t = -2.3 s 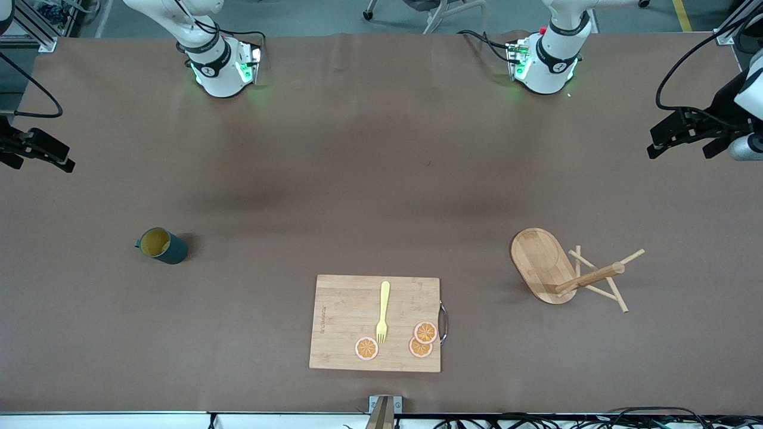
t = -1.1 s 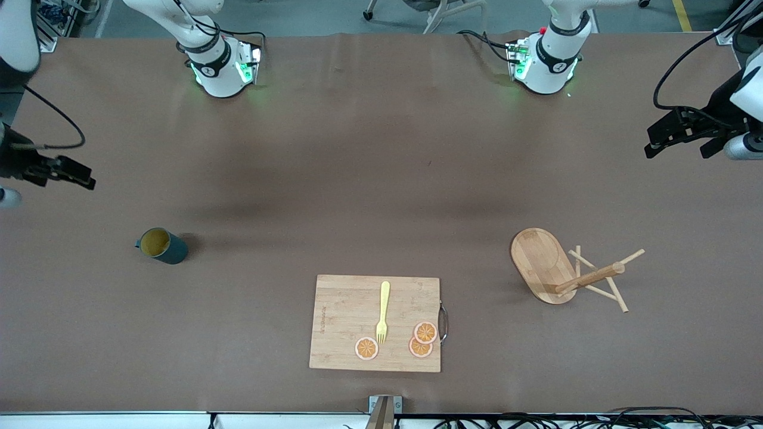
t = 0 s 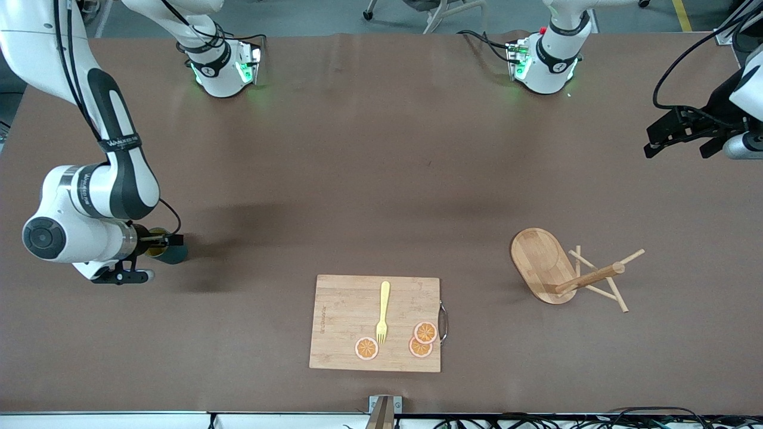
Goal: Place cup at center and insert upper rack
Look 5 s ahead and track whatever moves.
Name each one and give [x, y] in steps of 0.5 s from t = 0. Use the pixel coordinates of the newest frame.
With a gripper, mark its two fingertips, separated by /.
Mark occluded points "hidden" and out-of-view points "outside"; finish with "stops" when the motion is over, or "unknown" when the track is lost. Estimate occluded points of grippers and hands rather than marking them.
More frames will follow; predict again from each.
dark teal cup: [162, 245] [164, 246] [172, 249] [216, 250] [281, 242] hidden hidden hidden [402, 210] stops
robot's left gripper: [648, 154]/[699, 154] [648, 154]/[699, 154] [648, 154]/[699, 154] [648, 154]/[699, 154] [647, 154]/[699, 154] [648, 154]/[699, 154] [648, 154]/[699, 154] [648, 154]/[699, 154] [648, 154]/[699, 154] [629, 150]/[681, 153] [538, 128]/[588, 129]
robot's right gripper: [144, 240]/[178, 240] [160, 243]/[179, 243] [176, 244]/[177, 244] [204, 250]/[206, 250] [298, 232]/[300, 232] [364, 213]/[366, 212] [399, 203]/[400, 203] [412, 203]/[414, 204] [412, 201]/[429, 204] [373, 188]/[408, 200] [207, 201]/[248, 219]

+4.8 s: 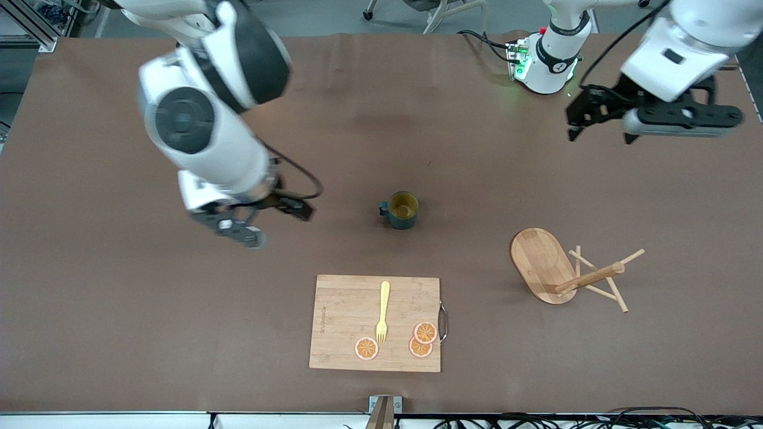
robot's left gripper: [574, 138]/[625, 141] [480, 106]/[529, 106] [417, 97]/[462, 95] [387, 94]/[427, 91] [373, 104]/[409, 99] [365, 125]/[397, 117] [355, 138]/[386, 133] [359, 150]/[389, 148] [363, 159]/[393, 157] [359, 165]/[389, 165] [360, 182]/[390, 181]
robot's right gripper: [266, 197]/[304, 215] [120, 209]/[162, 226] [12, 209]/[59, 216] [5, 189]/[54, 193] [10, 190]/[58, 193] [19, 185]/[66, 187] [24, 173]/[71, 175] stops

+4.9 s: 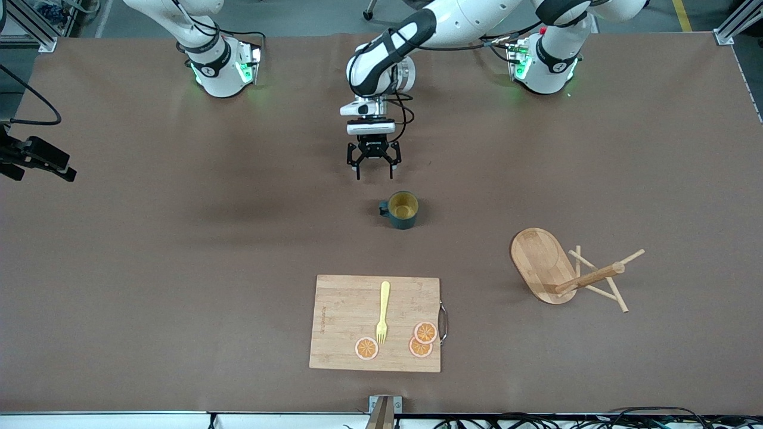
dark teal cup: [402, 210] [402, 210] [402, 210] [402, 210] [402, 210] [400, 210] [395, 212] [390, 214] [387, 214] [386, 209] [384, 197]
robot's left gripper: [360, 179]/[390, 178] [359, 187]/[388, 186] [359, 201]/[388, 199] [354, 205]/[384, 203] [355, 211]/[385, 209] [355, 216]/[383, 214] [359, 219]/[379, 218] [364, 221]/[373, 220] [367, 221]/[368, 221] [363, 221]/[365, 221] [357, 208]/[358, 207]

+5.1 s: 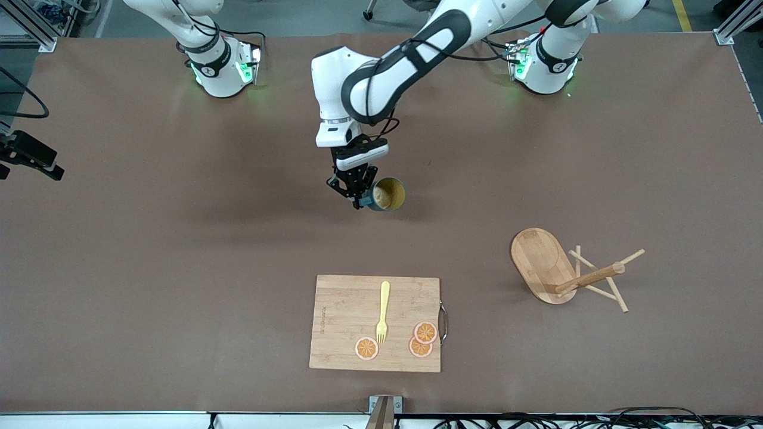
dark teal cup: [384, 194] [401, 193] [427, 200] [476, 207] [503, 217] [521, 228] [535, 232] [547, 238] [559, 243] [569, 248] [574, 252]
robot's left gripper: [357, 207]/[359, 206] [369, 207]/[370, 206] [399, 214]/[400, 212] [457, 225]/[458, 223] [482, 235]/[483, 233] [500, 248]/[500, 246] [518, 255]/[518, 252] [530, 260]/[530, 258] [544, 265]/[544, 263] [556, 270]/[556, 268] [563, 274]/[563, 272]

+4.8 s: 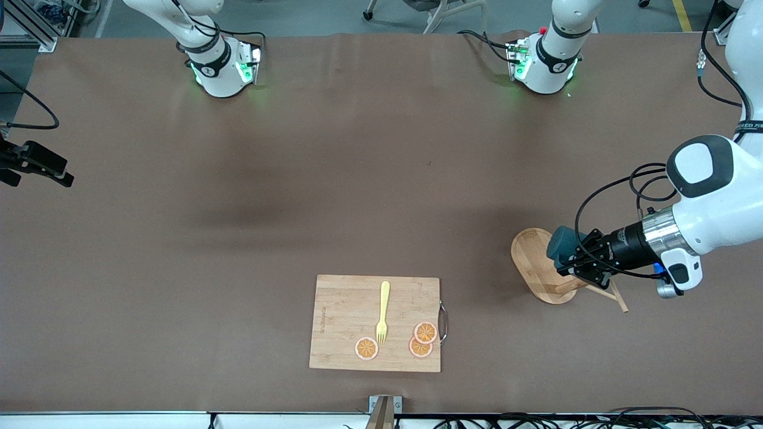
robot's left gripper: [561, 273]/[561, 271] [565, 275]/[565, 272] [571, 288]/[572, 265] [584, 297]/[587, 264] [591, 276]/[605, 248] [609, 243]/[636, 224] [617, 212]/[653, 200] [633, 198]/[675, 189] [653, 158]/[697, 152] [652, 122]/[700, 120] [655, 114]/[705, 114]

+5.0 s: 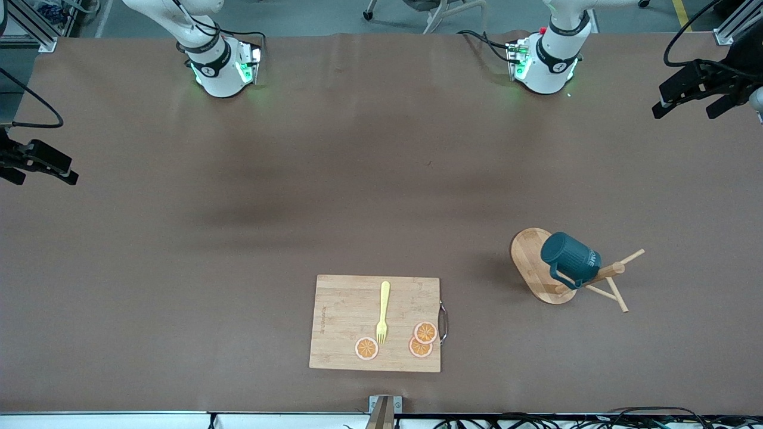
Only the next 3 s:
robot's left gripper: [656, 115]/[705, 115] [664, 126]/[715, 127] [664, 162]/[716, 161] [660, 172]/[713, 171] [662, 164]/[714, 164] [658, 154]/[710, 153] [658, 154]/[709, 153]

